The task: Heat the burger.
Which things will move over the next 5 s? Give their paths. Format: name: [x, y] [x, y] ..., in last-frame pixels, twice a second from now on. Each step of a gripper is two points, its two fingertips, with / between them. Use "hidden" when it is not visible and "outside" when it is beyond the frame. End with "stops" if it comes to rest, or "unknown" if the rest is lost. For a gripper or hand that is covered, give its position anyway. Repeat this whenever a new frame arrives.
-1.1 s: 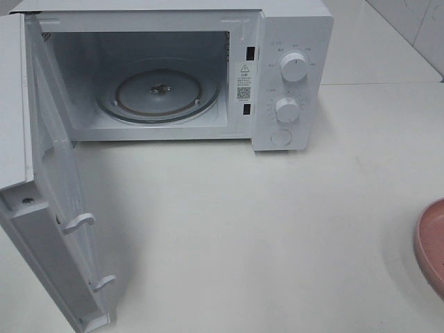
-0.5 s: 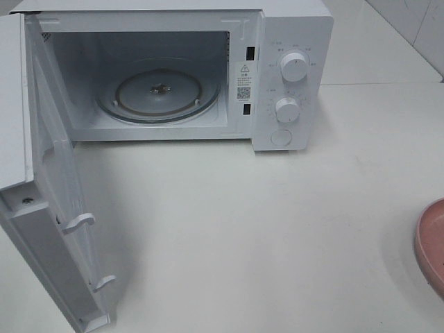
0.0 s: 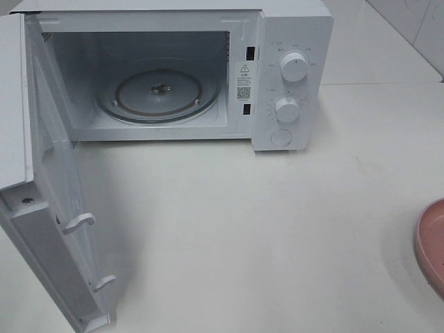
white microwave door: [51, 173] [51, 173] [51, 173] [51, 173] [51, 173] [57, 171] [115, 137] [140, 104] [142, 87] [142, 84] [142, 83]
black robot gripper: outside outside outside outside outside outside [74, 112]/[76, 144] [124, 96]/[137, 127] [171, 81]/[192, 104] [206, 73]/[229, 94] [212, 96]/[236, 111]

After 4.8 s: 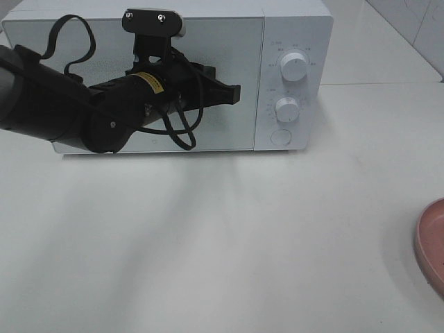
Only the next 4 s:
black robot gripper: [215, 73]/[239, 94] [207, 131]/[230, 138] [154, 174]/[196, 181] [49, 186]/[100, 204] [0, 187]/[20, 203] outside outside outside outside

